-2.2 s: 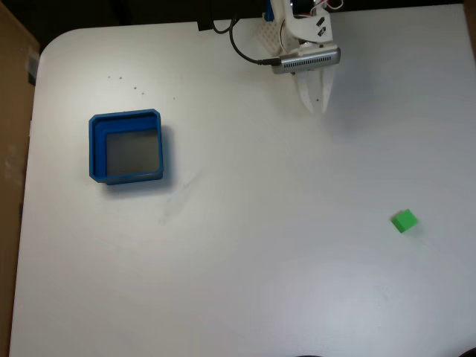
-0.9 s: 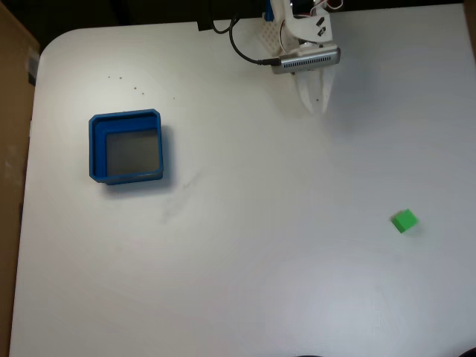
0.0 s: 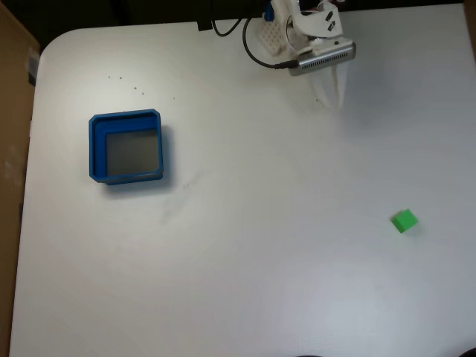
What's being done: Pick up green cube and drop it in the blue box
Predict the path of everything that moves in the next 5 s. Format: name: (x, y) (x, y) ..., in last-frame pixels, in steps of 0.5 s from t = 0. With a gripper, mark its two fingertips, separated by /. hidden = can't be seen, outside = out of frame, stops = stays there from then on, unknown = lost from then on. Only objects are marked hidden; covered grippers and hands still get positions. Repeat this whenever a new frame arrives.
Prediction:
gripper: (339, 108)/(336, 109) (355, 105)/(351, 106) (381, 106)/(364, 114) (402, 118)/(384, 127) (412, 141)/(395, 150) (425, 174)/(408, 184) (423, 200)/(407, 210) (420, 212)/(404, 222) (415, 215)/(399, 224) (423, 208)/(409, 218) (423, 208)/(409, 218)

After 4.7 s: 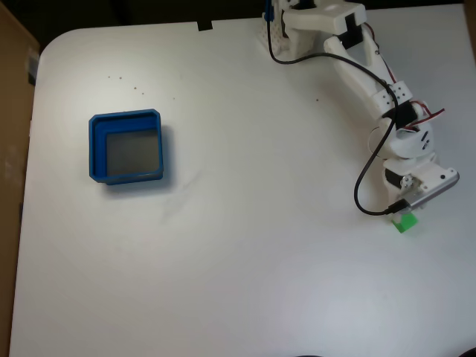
gripper: (423, 208)/(409, 218) (419, 209)/(405, 219) (419, 213)/(406, 223) (415, 215)/(401, 225) (415, 217)/(401, 226) (417, 219)/(403, 229) (417, 219)/(403, 229) (413, 221)/(399, 231) (407, 225)/(392, 234) (407, 224)/(400, 229) (405, 222)/(398, 226)

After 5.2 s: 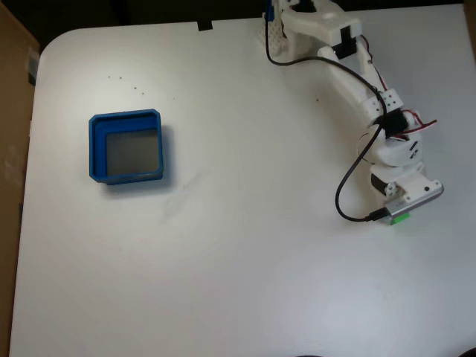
green cube: (398, 213) (372, 213) (278, 220) (207, 204) (139, 172) (115, 150) (104, 139) (107, 142) (110, 139) (118, 137) (120, 137)
gripper: (406, 214)/(398, 219) (386, 218)/(377, 222) (283, 230)/(273, 230) (212, 216)/(202, 213) (144, 182)/(136, 177) (116, 158)/(109, 152) (108, 150)/(102, 144) (112, 153)/(106, 146) (111, 150)/(106, 144) (125, 147)/(119, 141) (125, 147)/(119, 141)

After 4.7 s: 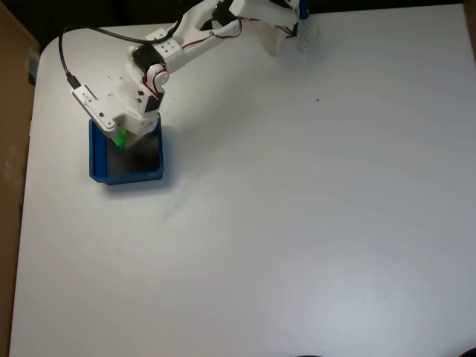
green cube: (120, 137) (120, 137) (132, 142) (142, 147) stops
gripper: (125, 147)/(119, 141) (125, 147)/(119, 141) (125, 147)/(118, 140) (127, 148)/(119, 141) (137, 127)/(130, 119) (149, 96)/(140, 88) (180, 76)/(170, 68) (196, 88)/(187, 81) (225, 98)/(216, 92) (245, 106)/(234, 102) (274, 113)/(263, 111)

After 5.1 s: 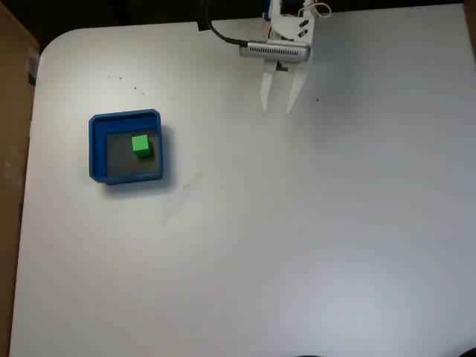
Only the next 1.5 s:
gripper: (283, 114)/(271, 112) (320, 113)/(308, 114) (321, 112)/(316, 113) (320, 112)/(318, 112)

